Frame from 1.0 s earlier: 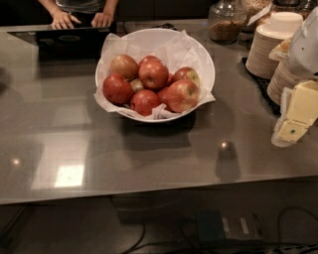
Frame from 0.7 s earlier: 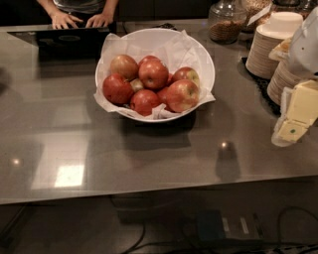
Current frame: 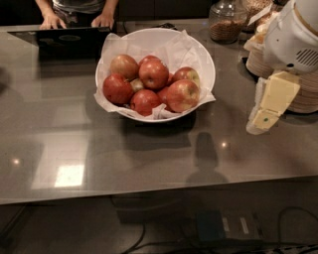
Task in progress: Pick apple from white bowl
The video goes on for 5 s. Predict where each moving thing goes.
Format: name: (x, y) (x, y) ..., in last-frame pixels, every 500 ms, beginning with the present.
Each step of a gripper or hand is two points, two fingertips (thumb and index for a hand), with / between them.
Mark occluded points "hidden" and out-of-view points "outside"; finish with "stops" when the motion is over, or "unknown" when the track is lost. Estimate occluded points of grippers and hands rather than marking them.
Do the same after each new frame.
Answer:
robot gripper: (252, 130)/(245, 46) (229, 125)/(221, 44) (205, 120)/(196, 42) (193, 110)/(189, 38) (182, 101)/(182, 34) (171, 93)/(175, 33) (161, 86)/(166, 38) (157, 87)/(162, 40) (152, 89)/(157, 46) (148, 92)/(152, 52) (146, 92)/(150, 55)
hand on the left: (66, 28)/(56, 29) (64, 27)/(57, 29) (62, 25)/(59, 29) (63, 25)/(59, 29) (64, 25)/(59, 29) (65, 24)/(60, 29) stops
hand on the right: (92, 24)/(96, 27) (106, 27)/(112, 30) (120, 30)/(127, 33) (110, 28)/(116, 31) (99, 25)/(104, 29) (92, 24)/(97, 27) stops

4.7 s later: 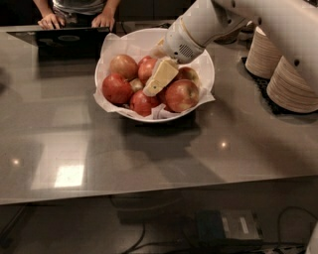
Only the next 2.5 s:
red apple: (153, 73) (153, 74) (153, 74) (154, 73) (159, 65) (163, 57)
robot gripper: (147, 93)/(151, 54) (146, 91)/(149, 56) (145, 88)/(148, 58) (146, 86)/(148, 58) (154, 75)/(153, 48) (160, 64)/(157, 38)
hand on the left: (65, 24)/(60, 29) (68, 23)/(63, 29) (72, 23)/(67, 28) (76, 23)/(70, 28) (73, 23)/(66, 28) (70, 24)/(63, 28)

